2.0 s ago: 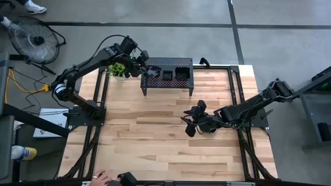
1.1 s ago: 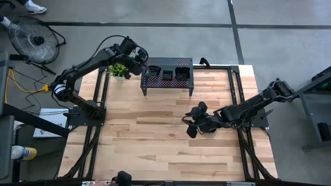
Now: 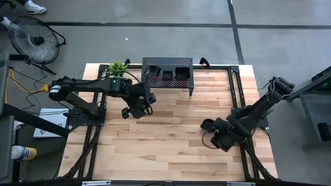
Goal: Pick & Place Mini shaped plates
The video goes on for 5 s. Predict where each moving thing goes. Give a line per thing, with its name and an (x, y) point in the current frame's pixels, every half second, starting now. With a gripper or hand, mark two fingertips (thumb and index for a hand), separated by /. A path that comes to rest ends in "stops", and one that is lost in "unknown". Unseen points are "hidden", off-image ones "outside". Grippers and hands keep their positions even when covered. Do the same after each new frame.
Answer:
small black plate: (209, 126) (209, 126) (209, 126) (209, 126) (210, 124) (204, 124) (190, 126) (181, 125) (176, 122) (171, 121) (170, 121)
robot's left gripper: (149, 112)/(146, 114) (151, 117)/(148, 119) (150, 120)/(146, 122) (150, 120)/(146, 122) (150, 120)/(146, 122) (151, 120)/(147, 122) (156, 120)/(153, 121) (162, 120)/(159, 121) stops
robot's right gripper: (215, 132)/(218, 128) (216, 134)/(216, 128) (217, 132)/(216, 126) (217, 130)/(216, 125) (217, 128)/(216, 128) (212, 131)/(212, 131) (199, 130)/(199, 130) (189, 130)/(189, 130) (183, 122)/(183, 122) (180, 121)/(180, 121) (178, 121)/(178, 121)

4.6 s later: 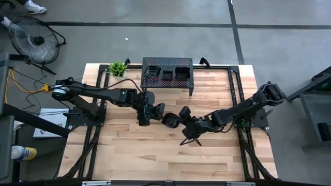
small black plate: (171, 121) (170, 121) (169, 121) (169, 120) (170, 119) (166, 108) (160, 91) (153, 74) (152, 70) stops
human hand: outside outside outside outside outside outside outside (117, 185)/(118, 180) (121, 182)/(120, 173) (122, 179)/(120, 168) (120, 177)/(116, 162)
robot's left gripper: (164, 118)/(161, 119) (164, 118)/(161, 119) (163, 120)/(162, 120) (162, 120)/(162, 121) (162, 121)/(162, 121) (159, 114)/(159, 114) (152, 94)/(152, 94) (146, 77)/(146, 77) (146, 73)/(146, 73) (146, 72)/(146, 72) (147, 70)/(145, 71)
robot's right gripper: (179, 121)/(179, 121) (178, 121)/(178, 121) (177, 120)/(177, 120) (177, 121)/(177, 121) (177, 121)/(176, 121) (181, 119)/(180, 113) (186, 120)/(185, 114) (187, 119)/(186, 113) stops

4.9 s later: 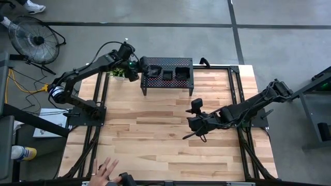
human hand: (121, 177)/(118, 161) (114, 177)/(108, 169) (106, 178)/(98, 178) outside outside outside outside outside outside outside outside
robot's left gripper: (147, 70)/(146, 71) (146, 69)/(144, 70) (140, 63)/(138, 64) (144, 85)/(143, 88) (147, 105)/(146, 108) (139, 106)/(139, 108) (134, 98)/(135, 101) (130, 93)/(132, 96) (126, 96)/(127, 99) (130, 98)/(130, 101) (130, 101)/(130, 104)
robot's right gripper: (187, 118)/(186, 111) (187, 118)/(186, 111) (188, 115)/(188, 109) (197, 113)/(198, 107) (195, 119)/(197, 113) (197, 113)/(198, 107) (197, 105)/(198, 99) (200, 100)/(200, 95) (208, 97)/(209, 92) (210, 94)/(211, 91) (210, 95)/(211, 90)

